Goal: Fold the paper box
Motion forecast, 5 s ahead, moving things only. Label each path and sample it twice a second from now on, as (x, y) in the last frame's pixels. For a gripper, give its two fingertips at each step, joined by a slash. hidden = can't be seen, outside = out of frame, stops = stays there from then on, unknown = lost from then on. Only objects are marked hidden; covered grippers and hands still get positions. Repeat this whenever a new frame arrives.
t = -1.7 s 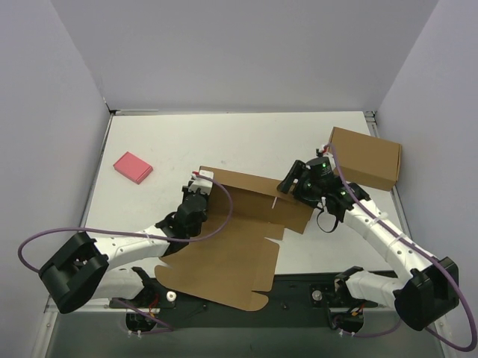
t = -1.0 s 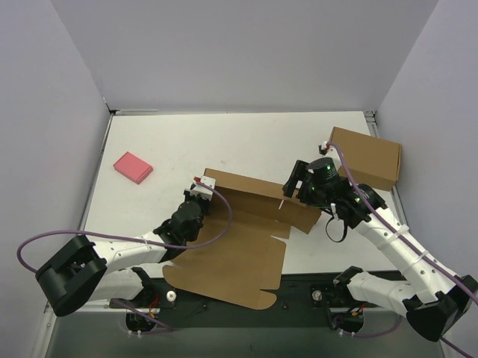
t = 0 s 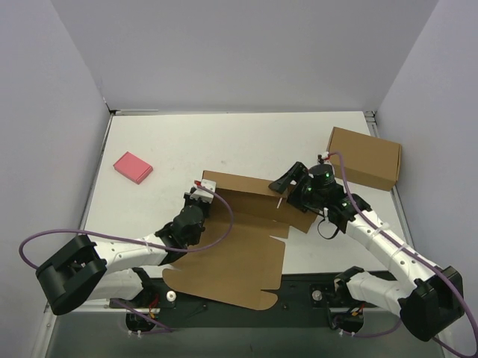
unfolded brown cardboard box: (238, 239) (240, 239) (243, 240) (247, 240) (249, 236) (245, 231) (244, 232) (243, 233) (241, 236) (245, 237) (246, 237)
robot's left gripper: (201, 188)/(202, 189) (204, 191)/(205, 191) (207, 194)/(208, 194) (209, 198)/(210, 198) (217, 189)/(218, 190) (208, 183)/(209, 183) (209, 184)/(209, 184) (209, 185)/(210, 185) (208, 187)/(209, 187) (212, 189)/(213, 189) (212, 189)/(213, 189)
robot's right gripper: (270, 185)/(285, 198) (276, 184)/(283, 195) (280, 185)/(282, 192) (283, 185)/(283, 187) (294, 178)/(297, 192) (285, 206)/(299, 214) (289, 213)/(305, 222) (288, 221)/(302, 229) (285, 222)/(294, 225) (274, 221)/(281, 224) (271, 221)/(279, 224)

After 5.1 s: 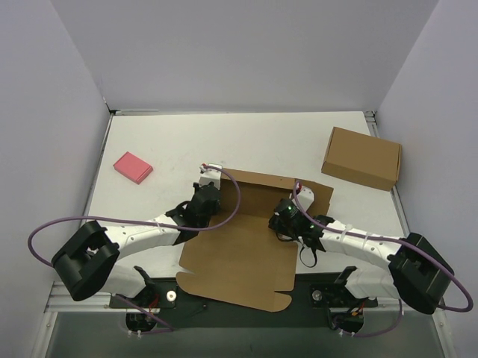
unfolded brown cardboard box: (246, 237) (238, 231) (235, 233) (234, 235) (231, 237) (227, 239) (221, 241) (222, 242) (228, 241) (233, 238) (233, 236)
robot's left gripper: (212, 189)/(213, 189) (203, 184)/(204, 184) (201, 187)/(202, 187) stops
robot's right gripper: (270, 221)/(279, 224) (274, 193)/(294, 198) (322, 184)/(337, 196) (294, 203)/(306, 214) (285, 201)/(296, 210) (278, 204)/(290, 210) (272, 212)/(284, 213) (264, 221)/(275, 218) (266, 217)/(281, 213) (268, 207)/(285, 201) (264, 203)/(281, 195)

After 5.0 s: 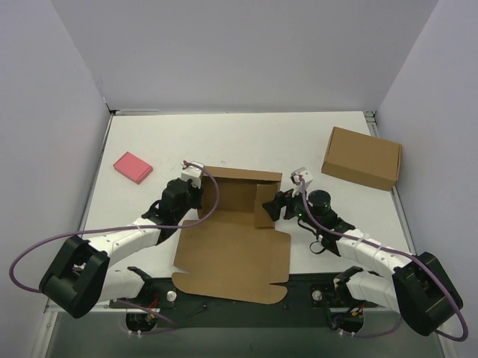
unfolded brown cardboard box: (233, 236) (243, 231) (244, 232) (236, 237) (236, 241) (232, 241) (224, 240) (218, 232) (211, 232) (223, 227) (232, 220)
robot's left gripper: (202, 189)/(203, 189) (203, 189)/(204, 189) (205, 189)/(206, 189) (206, 187)/(207, 188) (208, 191)/(209, 191) (206, 190)/(208, 190) (205, 188)/(223, 197) (202, 181)/(220, 187) (220, 174)/(231, 181) (225, 178)/(226, 178) (207, 169)/(210, 170)
robot's right gripper: (264, 203)/(281, 195) (268, 195)/(283, 191) (278, 192)/(286, 191) (285, 196)/(303, 194) (289, 181)/(307, 187) (287, 191)/(299, 196) (288, 195)/(298, 199) (290, 200)/(300, 203) (291, 200)/(302, 205) (294, 196)/(306, 201) (295, 185)/(311, 194)

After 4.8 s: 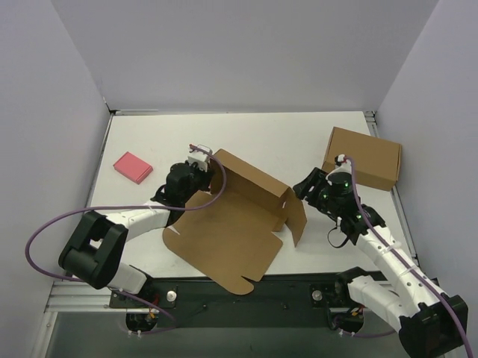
unfolded brown cardboard box: (232, 220) (231, 220) (230, 219) (230, 219) (231, 216) (233, 210) (233, 208) stops
robot's left gripper: (212, 170)/(212, 170) (196, 164)/(215, 169) (193, 157)/(212, 161) (197, 156)/(213, 156) (193, 153)/(209, 154) (191, 156)/(207, 156) (190, 153)/(200, 152) (194, 151)/(197, 151) stops
robot's right gripper: (294, 187)/(308, 193) (296, 183)/(313, 193) (300, 184)/(319, 191) (297, 200)/(316, 202) (296, 195)/(300, 194) (290, 179)/(293, 177) (286, 178)/(289, 176) (286, 178)/(293, 174) (294, 172)/(312, 171) (313, 177)/(327, 182) (285, 193)/(298, 193)

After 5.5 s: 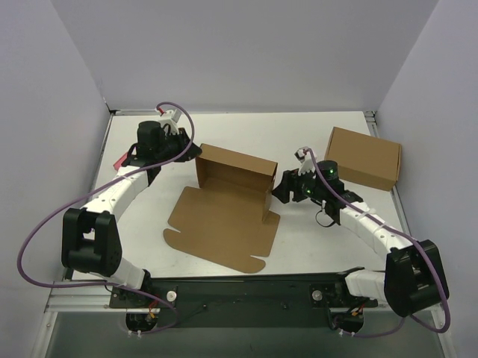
unfolded brown cardboard box: (226, 209) (229, 207) (232, 204) (237, 199) (242, 196) (244, 192) (245, 192) (249, 209) (253, 214) (253, 220) (250, 223)
robot's left gripper: (197, 151)/(200, 151) (198, 150)/(201, 150) (198, 149)/(201, 149) (199, 149)/(202, 149) (199, 149)/(202, 149) (199, 148)/(202, 148) (198, 148)/(202, 148) (184, 148)/(203, 150) (192, 168)/(215, 179) (192, 186)/(215, 193) (203, 187)/(203, 187)
robot's right gripper: (273, 192)/(286, 186) (265, 189)/(278, 180) (263, 182)/(278, 173) (261, 176)/(277, 168) (261, 169)/(276, 161) (267, 160)/(275, 156) (269, 158)/(275, 155) (266, 166)/(271, 163) (273, 169)/(277, 167) (278, 177)/(282, 176) (278, 182)/(282, 181)

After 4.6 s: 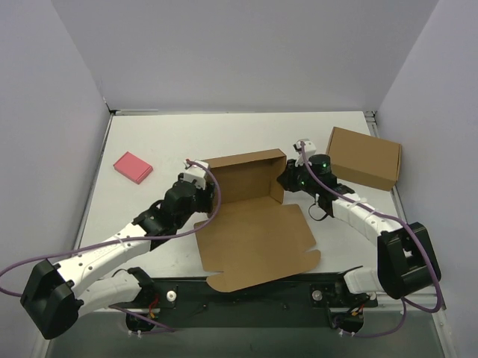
unfolded brown cardboard box: (253, 222) (249, 223) (252, 221) (254, 220) (252, 223) (248, 222) (243, 221) (237, 220) (235, 232) (235, 239) (236, 209)
robot's left gripper: (198, 188)/(213, 192) (203, 188)/(203, 188) (206, 187)/(206, 187) (209, 184)/(209, 184) (212, 185)/(212, 185) (208, 181)/(208, 181) (208, 179)/(208, 179) (206, 175)/(206, 175) (216, 185)/(216, 185) (219, 193)/(219, 193) (207, 126)/(230, 135)
robot's right gripper: (278, 178)/(282, 177) (279, 183)/(283, 182) (284, 180)/(288, 180) (284, 178)/(291, 179) (285, 180)/(296, 181) (287, 181)/(290, 181) (287, 181)/(293, 182) (277, 185)/(301, 183) (273, 187)/(295, 176) (264, 194)/(278, 182) (282, 187)/(284, 186)

